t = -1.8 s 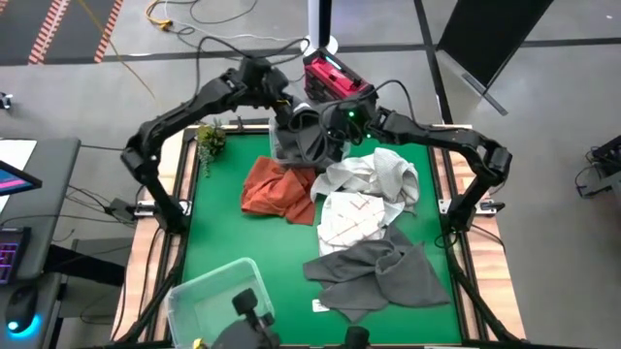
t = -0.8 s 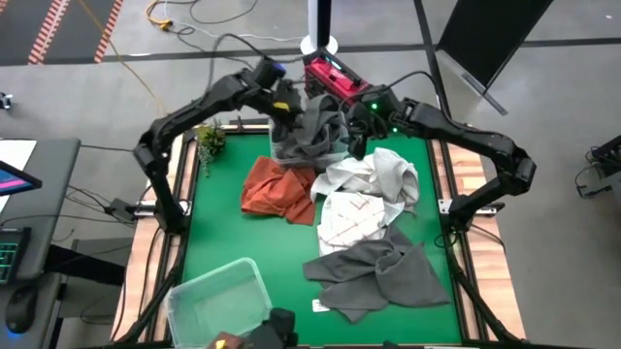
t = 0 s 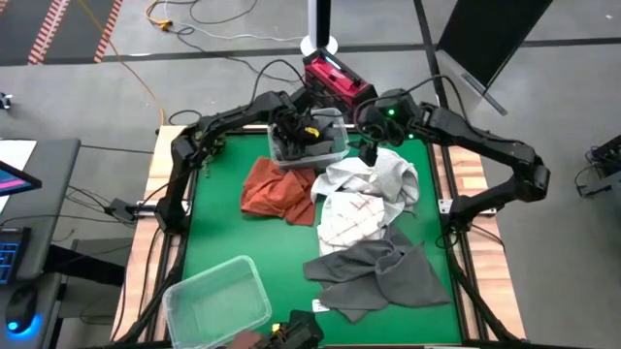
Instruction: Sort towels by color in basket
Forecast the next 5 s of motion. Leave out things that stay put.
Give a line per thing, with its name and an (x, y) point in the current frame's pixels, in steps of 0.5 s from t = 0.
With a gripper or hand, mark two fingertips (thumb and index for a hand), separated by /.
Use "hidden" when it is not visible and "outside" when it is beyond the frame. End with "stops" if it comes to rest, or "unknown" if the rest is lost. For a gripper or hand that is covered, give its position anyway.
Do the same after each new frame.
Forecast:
human hand: (266, 343)/(257, 332) (271, 347)/(264, 338) outside outside (281, 342)/(267, 327) (306, 327)/(269, 302) (308, 331)/(273, 306) (300, 338)/(261, 315) (301, 333)/(261, 321) (288, 328)/(255, 322) (251, 347)/(244, 339)
robot's left gripper: (308, 143)/(306, 152) (303, 126)/(302, 136) (291, 119)/(295, 128) (301, 142)/(303, 152) (303, 123)/(301, 134) (322, 132)/(315, 140) (317, 145)/(311, 150) (318, 133)/(313, 141) (317, 139)/(313, 146) (310, 139)/(306, 146) (311, 128)/(307, 137)
robot's right gripper: (347, 146)/(353, 131) (344, 147)/(350, 131) (338, 156)/(343, 140) (336, 160)/(341, 143) (335, 159)/(340, 142) (341, 162)/(346, 145) (355, 156)/(360, 138) stops

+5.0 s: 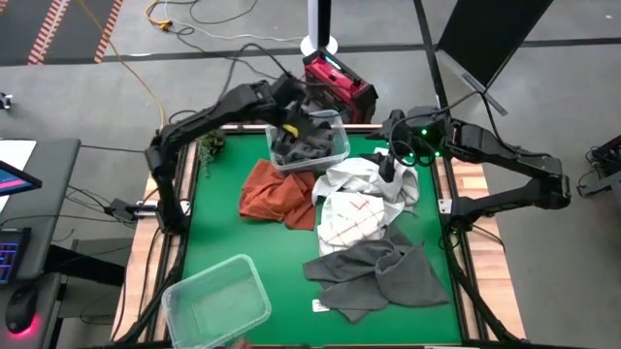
clear plastic bin: (216, 302) (216, 302) (216, 302) (216, 302) (216, 302) (215, 300) (210, 294) (206, 290) stops
robot's left gripper: (311, 128)/(307, 137) (290, 207)/(284, 214) (263, 239)/(259, 248) (241, 262)/(242, 273) (225, 266)/(227, 282) (217, 267)/(219, 280) (207, 255)/(209, 267) (213, 251)/(213, 254) (218, 247)/(217, 252) (223, 250)/(222, 265) (264, 184)/(269, 199)
robot's right gripper: (358, 157)/(363, 139) (342, 186)/(347, 171) (339, 207)/(340, 190) (333, 213)/(334, 196) (328, 217)/(329, 200) (328, 219)/(328, 201) (328, 219)/(328, 201) (328, 219)/(328, 201) (328, 219)/(328, 201) (328, 219)/(329, 201) (342, 213)/(343, 196)

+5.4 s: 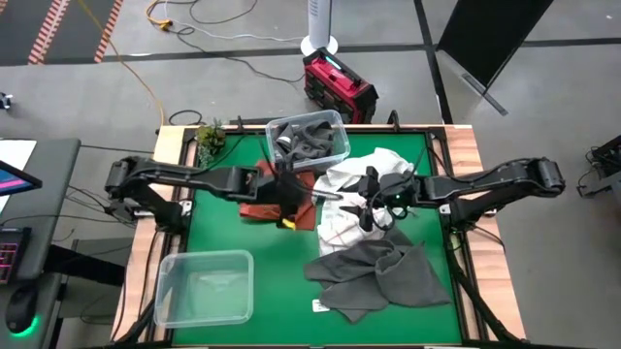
light gray towel: (381, 177) (381, 177) (381, 177) (381, 177) (381, 177) (381, 177) (374, 177) (358, 178) (347, 183) (345, 184) (340, 183)
plain white towel: (355, 176) (355, 176) (355, 176) (355, 176) (355, 176) (355, 176) (351, 176) (343, 176) (339, 176) (337, 175) (329, 169)
robot's left gripper: (305, 187)/(306, 201) (299, 180)/(301, 193) (302, 185)/(303, 198) (314, 177)/(315, 190) (297, 169)/(299, 183) (298, 169)/(300, 183) (297, 168)/(299, 182) (307, 175)/(307, 190) (333, 170)/(335, 185) (339, 168)/(339, 174) (330, 152)/(330, 154)
robot's right gripper: (340, 209)/(343, 193) (333, 193)/(337, 175) (336, 198)/(342, 181) (347, 201)/(353, 185) (382, 168)/(397, 161) (377, 172)/(389, 166) (371, 172)/(372, 172) (348, 169)/(349, 168) (340, 176)/(340, 175) (340, 178)/(341, 176) (348, 184)/(350, 172)

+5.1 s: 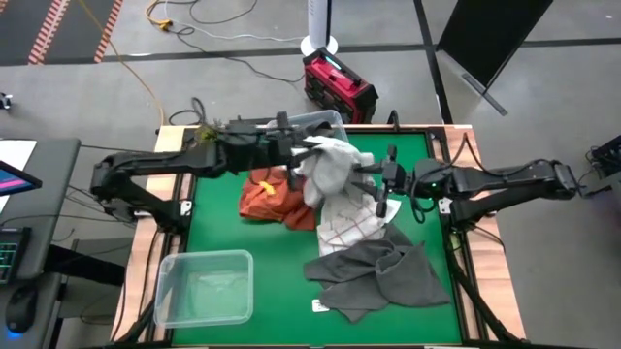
light gray towel: (340, 182) (327, 186) (321, 195) (321, 200) (320, 210) (319, 221) (318, 223) (318, 223) (316, 218) stops
plain white towel: (328, 168) (300, 176) (294, 200) (294, 208) (291, 214) (287, 220) (286, 221) (286, 222) (274, 233) (231, 215) (210, 250)
robot's left gripper: (325, 147)/(325, 148) (291, 131)/(291, 134) (293, 177)/(293, 177) (295, 185)/(295, 189) (290, 193)/(289, 198) (273, 218)/(271, 227) (274, 220)/(269, 233) (270, 227)/(270, 227) (259, 225)/(259, 225) (213, 198)/(213, 199) (195, 235)/(195, 235)
robot's right gripper: (351, 183)/(354, 170) (352, 170)/(357, 157) (348, 168)/(353, 155) stops

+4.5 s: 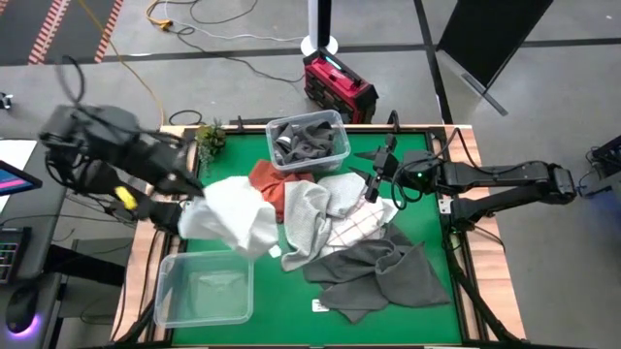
plain white towel: (231, 215) (210, 250) (208, 260) (210, 267) (212, 273) (214, 278) (215, 282) (216, 286) (218, 289) (222, 295) (223, 294)
robot's left gripper: (213, 198)/(213, 199) (195, 235)/(195, 235) (195, 253)/(195, 253) (212, 260)/(212, 260) (220, 259)/(220, 267) (227, 252)/(226, 264) (218, 250)/(217, 262) (215, 247)/(213, 258) (210, 257)/(210, 258) (226, 306)/(226, 307) (186, 289)/(186, 289)
robot's right gripper: (348, 168)/(353, 155) (349, 166)/(354, 153) (350, 167)/(355, 155) (349, 166)/(355, 154) (349, 166)/(355, 154) (342, 176)/(347, 164) (333, 202)/(335, 188) (333, 215)/(334, 200) stops

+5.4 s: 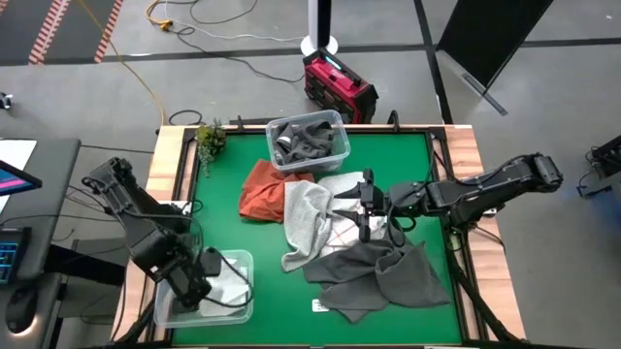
robot's left gripper: (201, 281)/(201, 281) (222, 274)/(221, 274) (222, 268)/(222, 268) (219, 272)/(219, 272) (216, 271)/(216, 271) (219, 274)/(219, 274) (221, 276)/(219, 277) (225, 280)/(217, 285) (223, 276)/(215, 283) (265, 232)/(264, 238) (313, 222)/(311, 229)
robot's right gripper: (333, 212)/(334, 198) (333, 212)/(334, 198) (333, 212)/(334, 198) (333, 212)/(334, 198) (333, 212)/(334, 198) (333, 212)/(334, 198) (333, 212)/(334, 198) (333, 213)/(334, 199) (333, 214)/(334, 200) (335, 210)/(337, 196) (331, 200)/(334, 186)

